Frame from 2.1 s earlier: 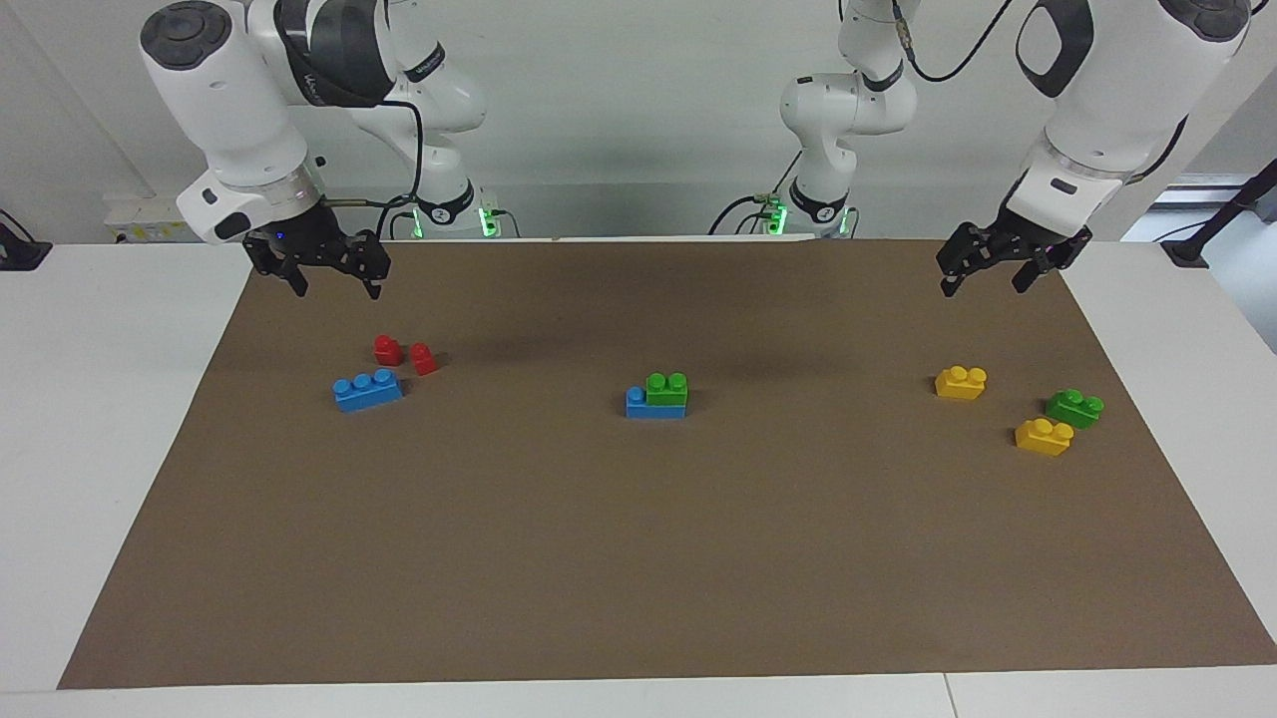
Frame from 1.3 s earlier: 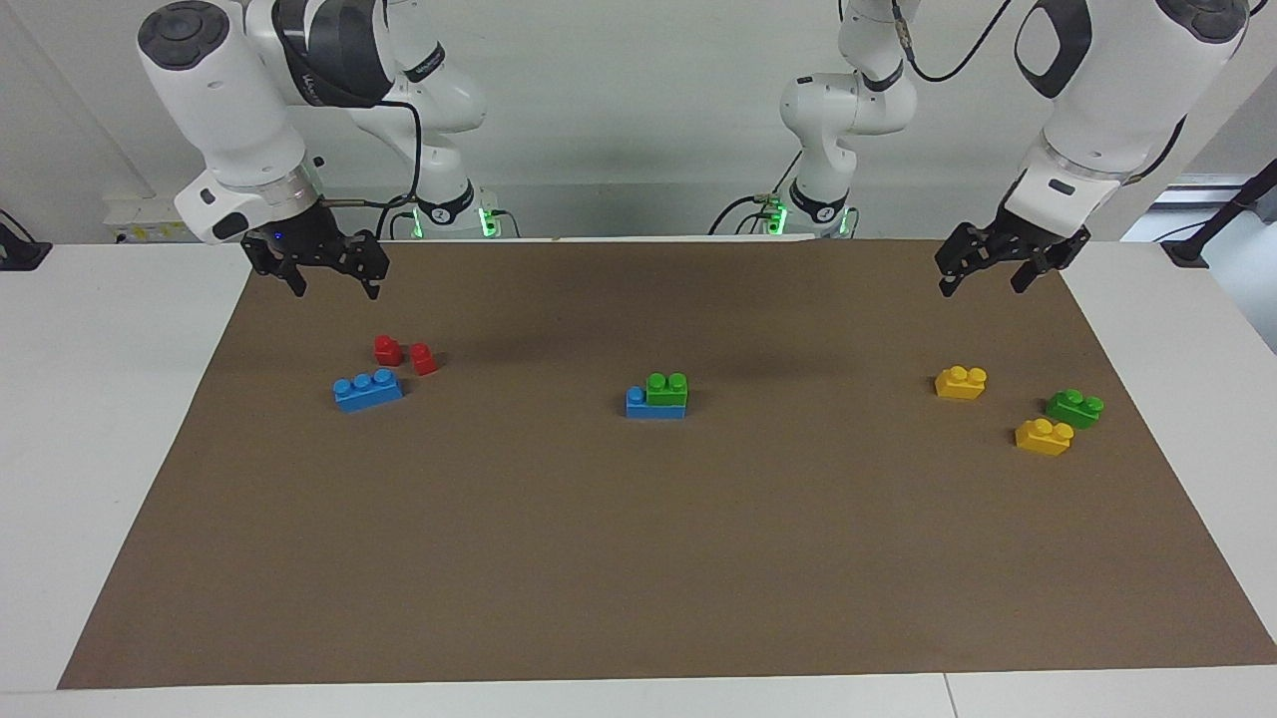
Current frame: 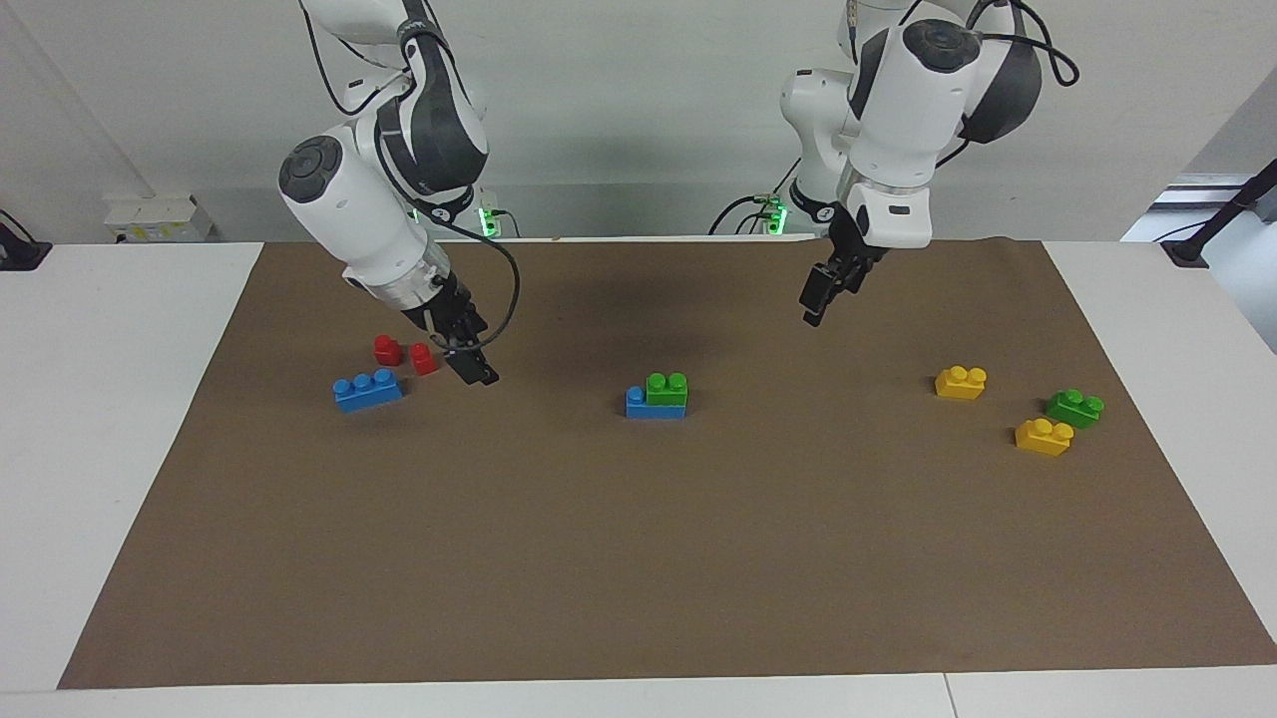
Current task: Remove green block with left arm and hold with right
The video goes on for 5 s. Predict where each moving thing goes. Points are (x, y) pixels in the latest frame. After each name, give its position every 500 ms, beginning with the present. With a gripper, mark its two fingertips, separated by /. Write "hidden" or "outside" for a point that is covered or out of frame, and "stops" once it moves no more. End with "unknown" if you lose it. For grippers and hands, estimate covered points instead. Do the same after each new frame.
green block: (666, 389) (666, 389) (666, 389) (666, 389) (666, 389) (666, 390) (666, 392) (667, 394) (668, 397) (676, 390) (766, 378)
robot's left gripper: (815, 322)/(850, 292) (755, 348)/(764, 307) (720, 373)/(719, 329) (698, 389)/(691, 344) (686, 404)/(677, 359) (682, 406)/(671, 362) (682, 407)/(671, 362) (682, 407)/(670, 363) (678, 406)/(672, 387) (685, 399)/(679, 383) (770, 379)/(765, 362)
robot's right gripper: (483, 333)/(493, 380) (562, 352)/(563, 402) (598, 362)/(598, 410) (615, 372)/(618, 418) (626, 380)/(630, 425) (635, 387)/(639, 427) (640, 401)/(642, 417) stops

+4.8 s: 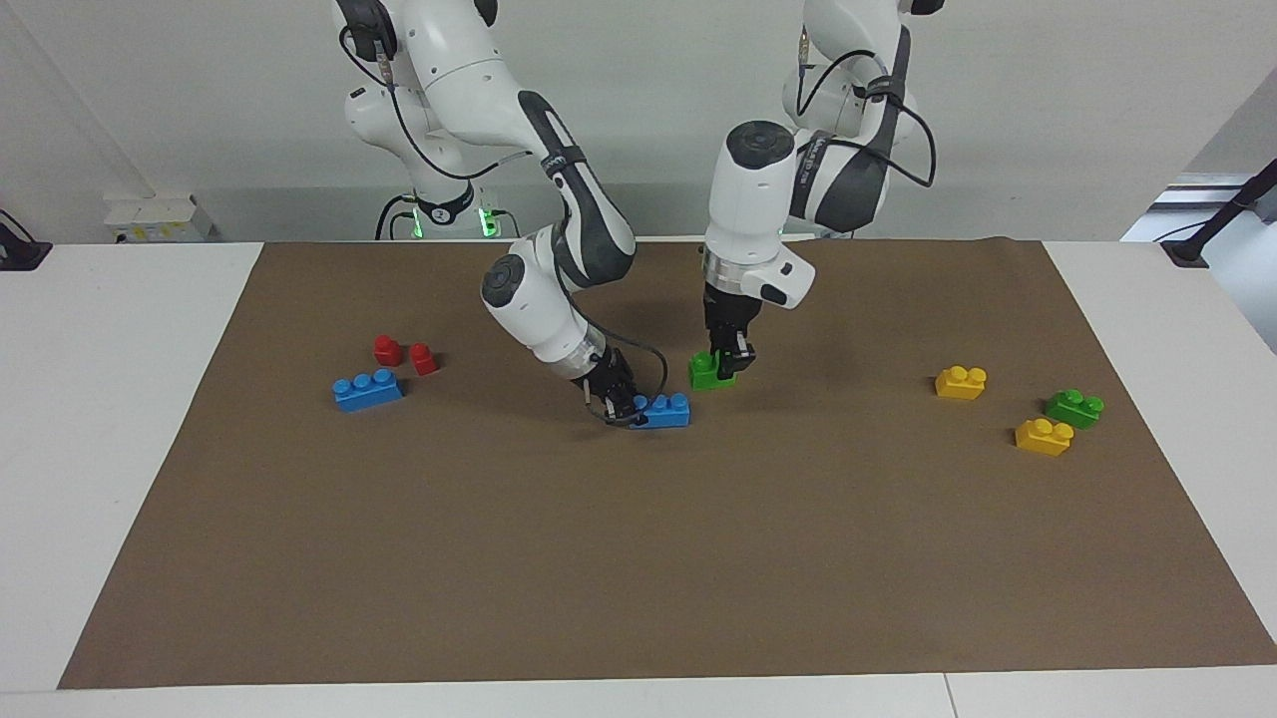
green block: (710, 371) (837, 388) (929, 411) (947, 438) (942, 446) (949, 449) (958, 448) stops
long blue block: (660, 411) (655, 417) (550, 435) (458, 431) (428, 431) (416, 433) stops
robot's left gripper: (725, 379)/(718, 363) (854, 398)/(849, 380) (951, 424)/(948, 406) (960, 455)/(958, 438) (954, 460)/(954, 443) (957, 460)/(957, 443) (974, 461)/(975, 443) (996, 470)/(1010, 431) (1006, 386)/(1049, 362) (999, 313)/(1057, 300) (979, 270)/(1043, 262)
robot's right gripper: (642, 406)/(643, 422) (639, 411)/(640, 427) (520, 430)/(521, 448) (438, 424)/(438, 442) (405, 423)/(404, 441) (401, 428)/(399, 446) (403, 426)/(399, 454) (386, 406)/(382, 454) (348, 390)/(363, 436) (278, 366)/(330, 390) (263, 353)/(331, 356)

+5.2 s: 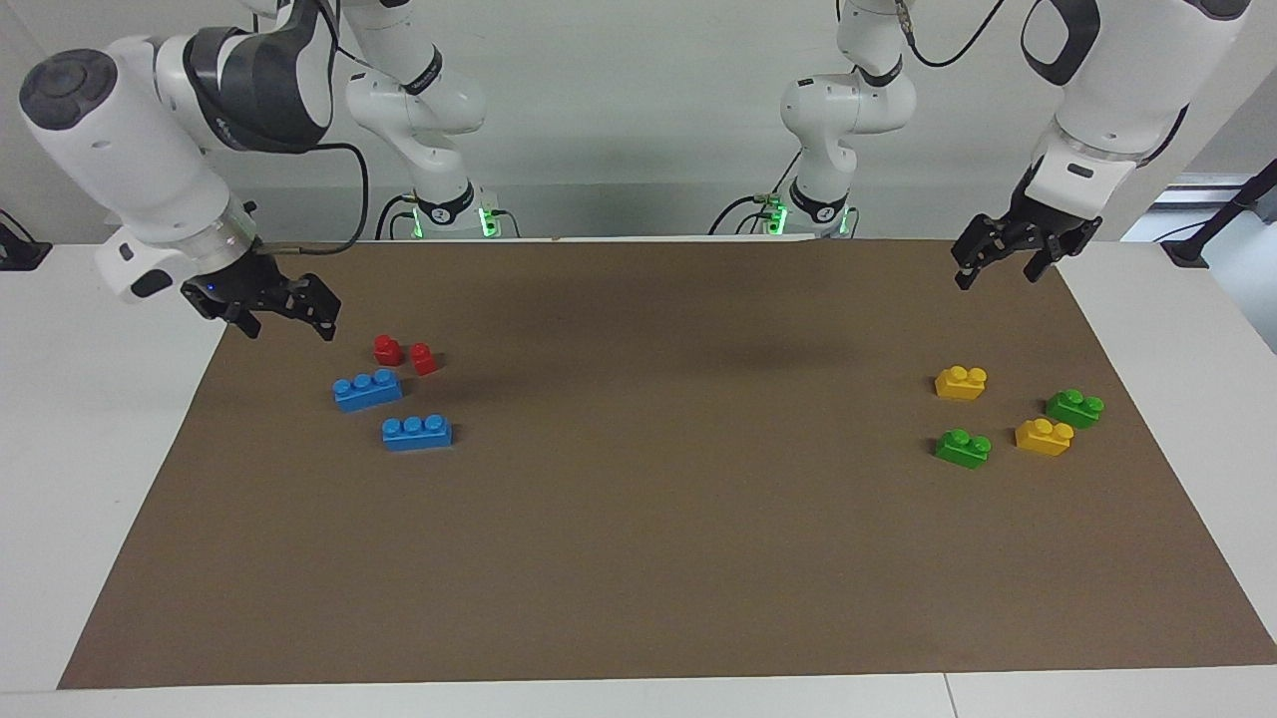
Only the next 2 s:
robot's right gripper: (259, 332)/(329, 334) (260, 276)/(333, 276) (273, 282)/(344, 282) stops

